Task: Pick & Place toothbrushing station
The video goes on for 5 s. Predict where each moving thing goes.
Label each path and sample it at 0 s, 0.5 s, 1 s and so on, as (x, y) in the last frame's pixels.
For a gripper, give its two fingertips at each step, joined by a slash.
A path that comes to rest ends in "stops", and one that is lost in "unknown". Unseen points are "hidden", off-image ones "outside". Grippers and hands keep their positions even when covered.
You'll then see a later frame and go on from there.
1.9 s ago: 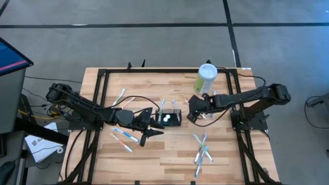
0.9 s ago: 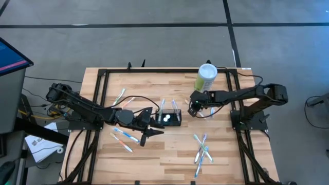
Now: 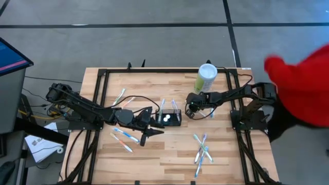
orange and white toothbrush: (195, 108) (194, 108) (189, 101) (184, 98) (181, 103) (178, 108) (177, 112) (180, 112) (178, 112) (177, 112) (175, 114)
robot's right gripper: (189, 106)/(190, 105) (187, 105)/(187, 104) (184, 98)/(184, 98) (181, 95)/(181, 95) (177, 104)/(177, 104) (174, 108)/(174, 108) (173, 108)/(173, 108) (178, 107)/(178, 107) (176, 107)/(176, 107) (175, 108)/(175, 108) (172, 111)/(172, 111)

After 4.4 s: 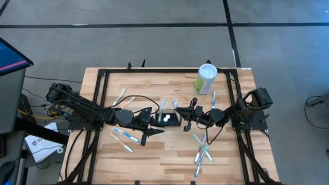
robot's right gripper: (175, 108)/(175, 108) (173, 111)/(173, 111) (173, 112)/(173, 111) (174, 115)/(174, 113) (180, 113)/(180, 112) (186, 110)/(187, 108) (197, 109)/(198, 108) (206, 106)/(207, 106) (212, 103)/(214, 103) (212, 100)/(217, 100) (212, 100)/(216, 99)

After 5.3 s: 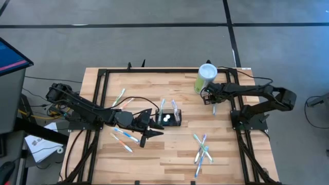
blue and white toothbrush: (214, 103) (215, 105) (211, 109) (199, 105) (188, 105) (181, 110) (174, 116) (170, 118) (170, 118) (164, 123) (165, 122)
robot's left gripper: (164, 129)/(164, 133) (164, 129)/(164, 133) (164, 129)/(164, 133) (164, 128)/(164, 132) (165, 126)/(164, 130) (166, 121)/(166, 125) (167, 116)/(167, 120) stops
robot's right gripper: (213, 99)/(215, 99) (214, 101)/(214, 101) (208, 104)/(208, 104) (196, 100)/(196, 100) (188, 102)/(188, 102) (187, 107)/(187, 107) (176, 114)/(176, 114) (171, 117)/(171, 117) (171, 117)/(171, 117) (165, 121)/(165, 121) (167, 120)/(167, 120)

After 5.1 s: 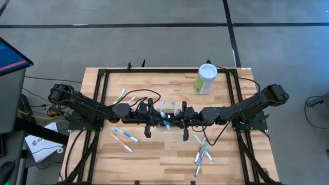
blue and white toothbrush: (166, 121) (162, 118) (159, 116) stops
robot's left gripper: (168, 116)/(168, 118) (167, 118)/(167, 119) (161, 112)/(161, 112) (160, 109)/(160, 110) (161, 110)/(161, 110) (161, 110)/(161, 111) (159, 111)/(159, 112) (159, 112)/(160, 113) (160, 112)/(160, 113) (159, 111)/(160, 113) (157, 109)/(158, 112)
robot's right gripper: (166, 120)/(166, 120) (170, 120)/(170, 120) (172, 123)/(172, 123) stops

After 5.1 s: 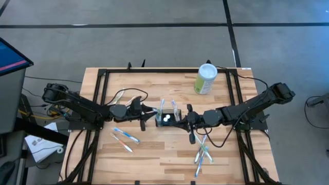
orange and white toothbrush: (125, 105) (125, 105) (125, 105) (125, 105) (125, 105) (125, 105) (125, 105) (125, 105) (125, 105) (127, 105) (133, 103)
robot's left gripper: (157, 110)/(157, 113) (158, 111)/(159, 114) (153, 107)/(155, 110) (141, 102)/(143, 104) (133, 101)/(135, 102) (129, 101)/(131, 103) (128, 100)/(130, 102) (128, 101)/(130, 103) (128, 101)/(130, 103) (129, 102)/(129, 102) (136, 100)/(136, 100)

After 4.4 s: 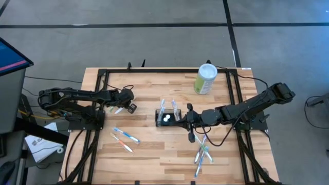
orange and white toothbrush: (125, 105) (132, 103) (139, 103) (147, 104) (155, 105) (159, 106) (161, 108) (160, 110) (159, 111) stops
robot's left gripper: (129, 102)/(129, 102) (133, 101)/(133, 101) (142, 100)/(142, 100) (149, 100)/(149, 100) (157, 102)/(157, 102) (160, 103)/(160, 103) (162, 105)/(162, 105) (160, 106)/(160, 106) (158, 108)/(158, 108) stops

